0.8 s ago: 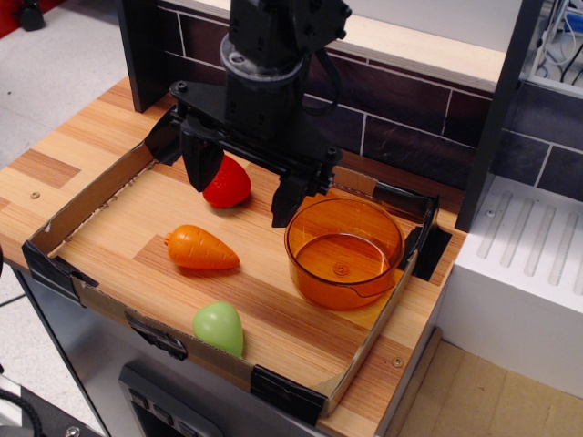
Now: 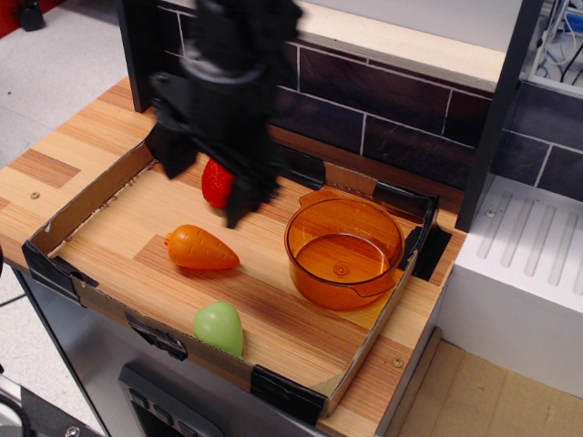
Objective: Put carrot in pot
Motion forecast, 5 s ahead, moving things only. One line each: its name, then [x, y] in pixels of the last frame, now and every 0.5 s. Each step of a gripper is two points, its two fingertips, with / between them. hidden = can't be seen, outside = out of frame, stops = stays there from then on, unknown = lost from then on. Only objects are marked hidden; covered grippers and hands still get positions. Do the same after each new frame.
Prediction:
orange toy carrot: [201, 249] [201, 249] [201, 249] [202, 247] [202, 245] [206, 218] [244, 177] [307, 192] [337, 233] [343, 243] [350, 242]
black robot gripper: [172, 178]/[231, 227] [175, 188]/[214, 240] [178, 198]/[197, 253] [182, 214]/[190, 264] [185, 233]/[190, 274] [187, 209]/[196, 249] [218, 172]/[236, 212] [276, 185]/[301, 225] [303, 211]/[331, 255] [305, 183]/[339, 231] [309, 157]/[348, 204]

